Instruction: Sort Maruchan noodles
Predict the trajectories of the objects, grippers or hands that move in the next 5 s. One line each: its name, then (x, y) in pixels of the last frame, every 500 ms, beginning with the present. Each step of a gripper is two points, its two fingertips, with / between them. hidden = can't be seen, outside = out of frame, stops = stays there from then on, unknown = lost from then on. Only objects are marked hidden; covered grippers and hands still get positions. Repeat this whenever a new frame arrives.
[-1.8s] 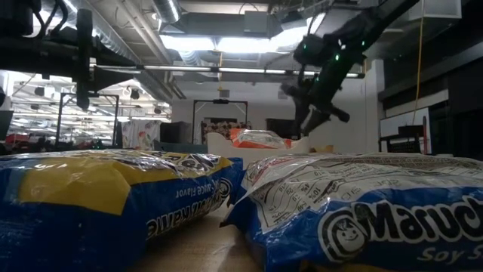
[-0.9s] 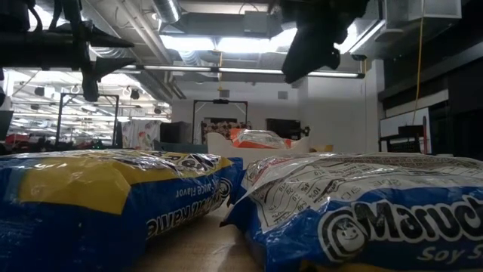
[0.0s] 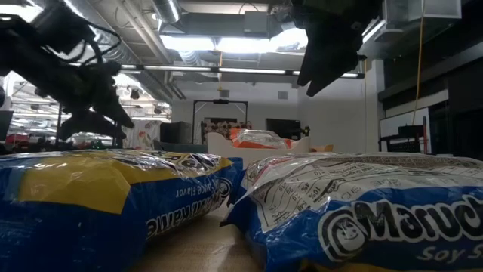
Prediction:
red ramen packet: hidden hidden hidden (208, 171) (208, 171) (208, 171) (207, 171) (205, 169) (198, 159) (197, 119) (199, 82)
yellow and blue ramen packet: (113, 206) (113, 206) (108, 208) (104, 209) (104, 209) (102, 209) (99, 209) (94, 210) stops
robot's left gripper: (126, 135)/(133, 127) (145, 143)/(152, 139) (150, 175)/(154, 170) (151, 177)/(154, 171) (151, 182)/(153, 177) (152, 184)/(154, 179) (153, 183)/(155, 178) (153, 180)/(155, 174) (159, 167)/(162, 159) (167, 136)/(170, 125) (174, 91)/(175, 78)
robot's right gripper: (299, 86)/(308, 95) (296, 85)/(311, 96) (294, 84)/(314, 99) (247, 115)/(275, 135) (227, 149)/(257, 166) (215, 164)/(243, 183) (208, 167)/(228, 184) (216, 165)/(223, 171) (216, 154)/(216, 155) (211, 104)/(211, 104) (221, 73)/(221, 73)

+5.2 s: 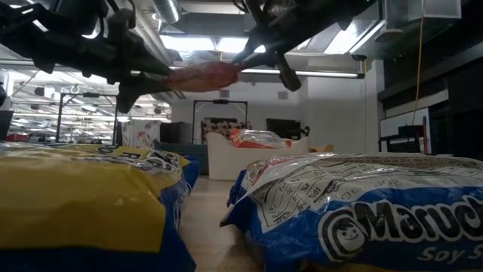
red ramen packet: (202, 77) (245, 111) (284, 119) (276, 108) (292, 127) (304, 139) stops
robot's left gripper: (173, 86)/(175, 73) (172, 92)/(174, 80) (168, 104)/(172, 94) (164, 109)/(169, 100) (158, 119)/(164, 111) (156, 120)/(162, 112) (155, 120)/(162, 112) (159, 119)/(164, 110) (126, 126)/(124, 111) (128, 127)/(124, 109) (110, 127)/(95, 88)
robot's right gripper: (228, 70)/(228, 70) (259, 94)/(259, 94) (295, 103)/(295, 103) (292, 96)/(292, 96) (297, 116)/(297, 116) (311, 133)/(311, 134) (305, 136)/(304, 140) (289, 105)/(290, 110) (267, 64)/(267, 79) (267, 29)/(266, 53) outside

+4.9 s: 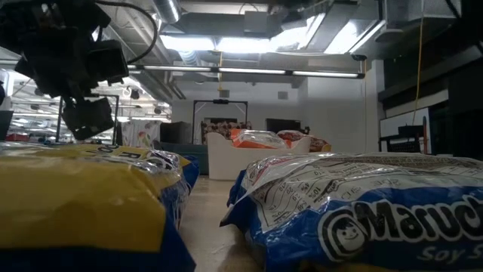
yellow and blue ramen packet: (91, 211) (91, 211) (91, 211) (105, 211) (113, 212) (113, 212) (113, 212) stops
robot's left gripper: (104, 120)/(89, 79) (128, 158)/(123, 130) (144, 181)/(143, 151) (119, 187)/(107, 144) (93, 188)/(78, 145) (75, 187)/(67, 141) outside outside outside outside outside
robot's right gripper: outside/(288, 6) outside outside outside/(387, 34) (381, 8)/(380, 41) (319, 9)/(315, 41) outside/(173, 10) outside outside outside (145, 169)/(157, 155)

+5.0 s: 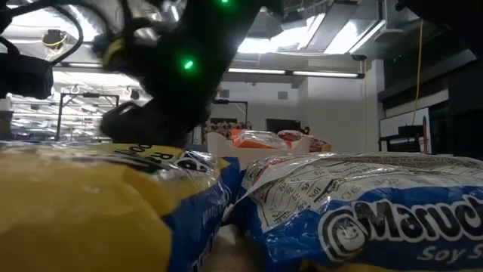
yellow and blue ramen packet: hidden hidden hidden hidden hidden hidden hidden hidden (82, 160) (125, 153) (161, 124)
robot's left gripper: outside (34, 158)/(42, 126) (27, 183)/(45, 154) (53, 181)/(74, 151) (68, 183)/(91, 152) (87, 180)/(110, 152) (102, 181)/(128, 151) (118, 181)/(144, 149) (130, 177)/(154, 146) (165, 115)/(179, 85) (167, 51)/(170, 22)
robot's right gripper: (145, 169)/(157, 155) (170, 100)/(186, 106) (136, 104)/(170, 124) (111, 121)/(155, 152) (115, 152)/(147, 188) (125, 158)/(154, 193) (125, 152)/(153, 186) (122, 154)/(147, 182) (130, 169)/(130, 170) (142, 147)/(142, 147) (158, 91)/(158, 91)

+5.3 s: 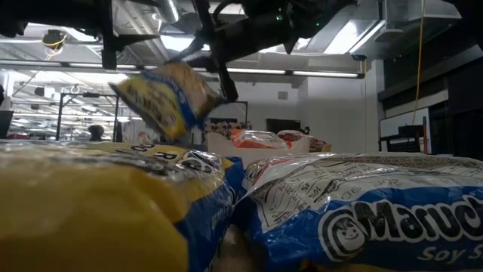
yellow and blue ramen packet: (112, 210) (112, 210) (112, 210) (112, 210) (112, 210) (112, 210) (112, 210) (112, 210) (107, 210) (98, 210) (94, 210)
yellow and blue ramen packet: (168, 99) (201, 91) (208, 108) (204, 125) (204, 135) hidden hidden hidden hidden hidden hidden
blue and white soy sauce ramen packet: (370, 215) (370, 215) (370, 215) (370, 215) (370, 215) (370, 215) (370, 215) (370, 215) (358, 213) (295, 193) (254, 179)
robot's left gripper: (160, 35)/(160, 6) (157, 31)/(156, 3) (156, 39)/(156, 12) (155, 43)/(157, 17) (155, 45)/(157, 18) (155, 46)/(157, 20) (151, 63)/(155, 34) (139, 63)/(137, 26) (143, 76)/(139, 32) (139, 77)/(136, 32) (157, 91)/(155, 54)
robot's right gripper: (166, 66)/(166, 66) (194, 64)/(194, 64) (212, 87)/(212, 87) (198, 100)/(198, 100) (204, 117)/(204, 117) (203, 119)/(208, 124) (227, 85)/(233, 96) (347, 54)/(351, 73) outside/(433, 75) (308, 190)/(310, 182) (273, 89)/(287, 101)

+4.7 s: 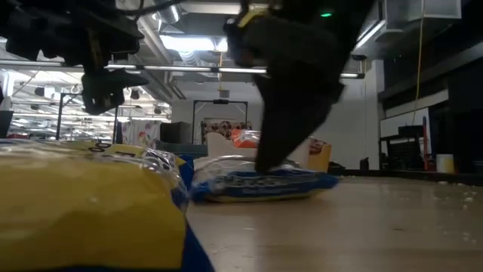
blue and white soy sauce ramen packet: (258, 180) (251, 178) (249, 178) (248, 177) (248, 171) (244, 165) (237, 161) (175, 96) (195, 77) (202, 104) (199, 122)
robot's left gripper: (147, 80)/(144, 39) (156, 110)/(153, 74) (183, 157)/(181, 131) (181, 189)/(182, 171) (181, 192)/(183, 176) (180, 193)/(183, 177) (169, 159)/(171, 130) (164, 61)/(164, 27) (135, 14)/outside (126, 27)/(127, 0) (126, 31)/(128, 5)
robot's right gripper: (263, 177)/(272, 174) (291, 83)/(310, 95) (290, 129)/(336, 152) (278, 149)/(321, 175) (244, 160)/(282, 195) (220, 162)/(243, 189) (215, 156)/(227, 173) (169, 92)/(176, 108) (178, 68)/(183, 77) (201, 101)/(206, 108) (188, 115)/(193, 121)

